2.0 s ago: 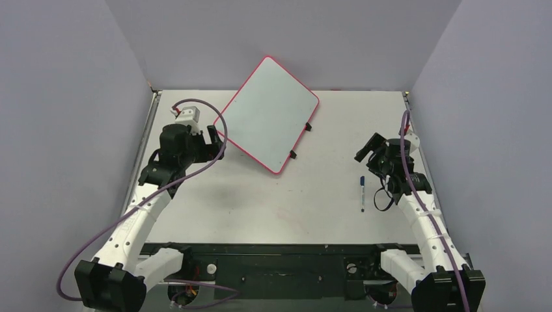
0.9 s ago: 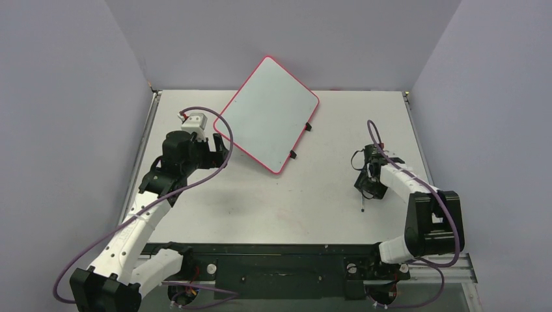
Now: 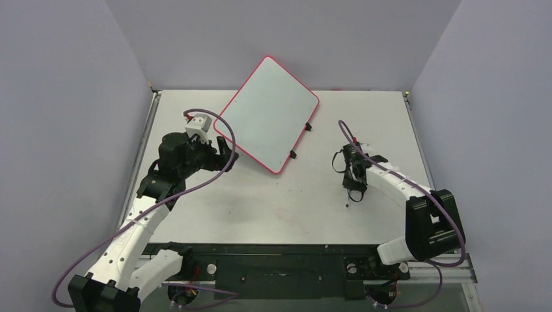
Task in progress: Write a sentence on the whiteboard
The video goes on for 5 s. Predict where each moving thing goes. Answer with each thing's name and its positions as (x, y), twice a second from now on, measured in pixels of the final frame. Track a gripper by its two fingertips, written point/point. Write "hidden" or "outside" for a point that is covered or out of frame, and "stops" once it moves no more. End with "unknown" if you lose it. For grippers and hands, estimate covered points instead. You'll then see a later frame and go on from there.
white marker pen: (350, 188) (317, 172) (302, 176) (298, 177) (299, 176) (297, 168) (293, 157) (290, 147) (291, 136) (293, 126) (297, 125)
blue marker cap: (353, 174) (313, 154) (295, 158) (290, 161) (291, 161) (288, 153) (283, 143) (278, 133) (276, 124) (277, 116) (281, 115)
robot's left gripper: (216, 149)/(238, 154) (243, 146)/(256, 150) (274, 156)/(283, 157) (294, 156)/(298, 157) (294, 153)/(298, 154) (291, 158)/(294, 158) (289, 155)/(291, 155) (278, 134)/(280, 134) (277, 113)/(277, 113) (277, 107)/(277, 108) (281, 107)/(281, 108)
robot's right gripper: (349, 188)/(352, 188) (316, 169)/(318, 169) (297, 173)/(299, 172) (293, 177)/(295, 175) (295, 175)/(297, 173) (295, 175)/(297, 173) (290, 177)/(304, 167) (297, 150)/(318, 141) (293, 138)/(304, 129) (292, 128)/(298, 121) (294, 125)/(297, 121)

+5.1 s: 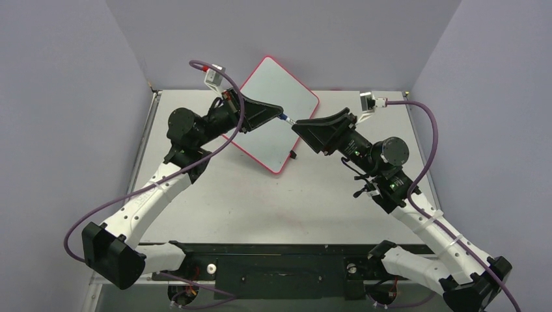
white marker pen: (298, 125) (297, 123) (297, 123) (294, 125) (291, 126) (292, 125) (297, 127) (302, 134) (307, 137) (310, 138) (323, 131)
blue marker cap: (281, 116) (281, 113) (281, 113) (279, 115) (268, 113) (249, 111) (230, 121) (212, 172) (209, 190) (214, 190) (214, 189)
robot's left gripper: (281, 108)/(281, 108) (281, 105)/(281, 106) (281, 105)/(282, 105) (280, 105)/(281, 105) (271, 113)/(272, 113) (253, 99)/(253, 99) (227, 114)/(229, 113) (210, 170)/(212, 169) (203, 194)/(206, 191) (196, 199)/(206, 189) (203, 169)/(216, 162)
robot's right gripper: (294, 124)/(296, 121) (292, 123)/(294, 120) (292, 122)/(293, 121) (292, 122)/(293, 121) (287, 128)/(288, 127) (291, 125)/(292, 124) (295, 126)/(296, 126) (299, 133)/(301, 132) (302, 136)/(305, 136) (304, 138)/(306, 137) (318, 130)/(320, 130)

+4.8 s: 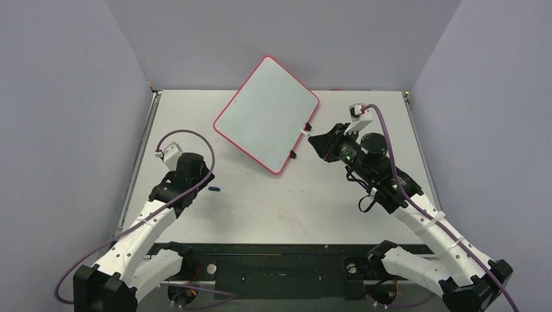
white marker pen: (315, 139) (339, 119) (355, 117) (364, 117) (371, 119) (371, 119) (369, 120) (367, 121) (365, 123) (365, 128) (363, 130)
red-framed whiteboard: (267, 115) (267, 115) (267, 115) (267, 115) (267, 115) (266, 114) (264, 113) (263, 113) (263, 113) (266, 118) (265, 128)
robot's left gripper: (195, 182)/(207, 172) (237, 164)/(249, 160) (280, 153)/(291, 149) (294, 152)/(303, 149) (293, 154)/(301, 151) (292, 155)/(300, 151) (283, 159)/(290, 156) (281, 159)/(285, 157) (274, 161)/(277, 160) (260, 169)/(263, 168) (255, 181)/(258, 180)
robot's right gripper: (310, 138)/(313, 137) (339, 115)/(342, 116) (353, 114)/(356, 114) (361, 115)/(364, 116) (369, 116)/(372, 117) (371, 118)/(374, 119) (369, 118)/(372, 119) (365, 119)/(368, 119) (362, 120)/(366, 121) (362, 125)/(365, 126) (361, 127)/(364, 128)

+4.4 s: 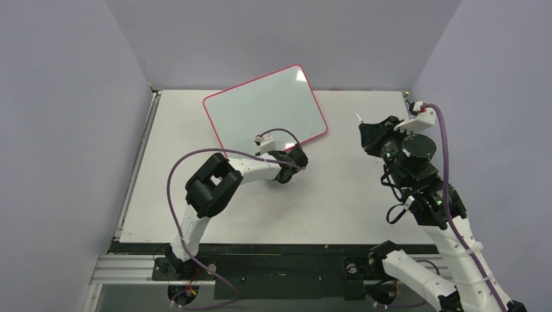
white marker pen: (365, 128) (363, 130) (362, 133) (361, 134) (359, 134) (358, 134) (353, 133) (347, 134) (344, 136) stops
red-framed whiteboard: (266, 116) (265, 127) (265, 137) (265, 143) stops
robot's left gripper: (261, 168)/(264, 166) (255, 179)/(259, 178) (259, 192)/(263, 191) (261, 197)/(267, 196) (267, 209)/(281, 213) (263, 162)/(278, 168) (230, 118)/(243, 118) (222, 107)/(231, 105) (228, 116)/(234, 114) (234, 117)/(237, 115) (236, 117)/(237, 116)
robot's right gripper: (362, 125)/(365, 126) (361, 126)/(364, 127) (358, 131)/(361, 132) (358, 131)/(361, 132) (356, 130)/(358, 132) (354, 130)/(357, 132) (348, 130)/(351, 131) (344, 130)/(347, 130) (337, 133)/(340, 134) stops

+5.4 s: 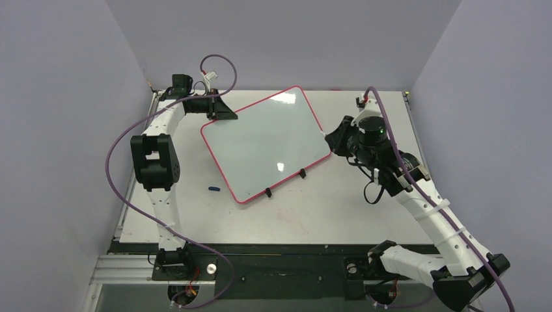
white marker pen: (333, 140) (300, 146) (252, 142) (236, 141) (237, 142) (237, 142) (234, 140) (229, 139) (229, 143) (235, 151) (234, 145)
robot's right gripper: (326, 138)/(329, 138) (294, 147)/(297, 146) (244, 141)/(247, 140) (229, 145)/(232, 144) (230, 145)/(233, 145) (230, 144)/(233, 143) (227, 140)/(230, 139) (222, 140)/(225, 140) (222, 142)/(225, 141) (229, 152)/(233, 151) (227, 147)/(230, 146)

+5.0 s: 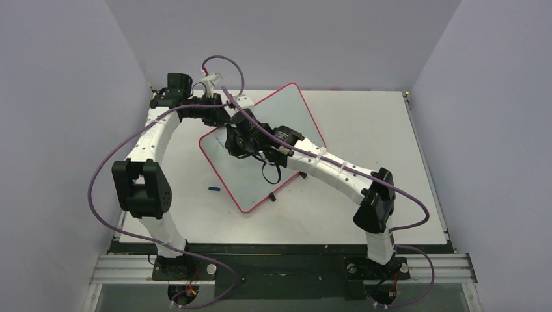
white marker pen: (234, 145) (229, 139) (229, 139) (233, 141) (238, 143) (237, 147) (236, 149) (240, 145) (244, 138) stops
robot's right gripper: (227, 146)/(230, 145) (222, 138)/(225, 137) (222, 141)/(225, 140) (228, 141)/(231, 140) (233, 145)/(236, 145) (229, 150)/(233, 149) (228, 151)/(231, 150) (238, 139)/(241, 138) stops

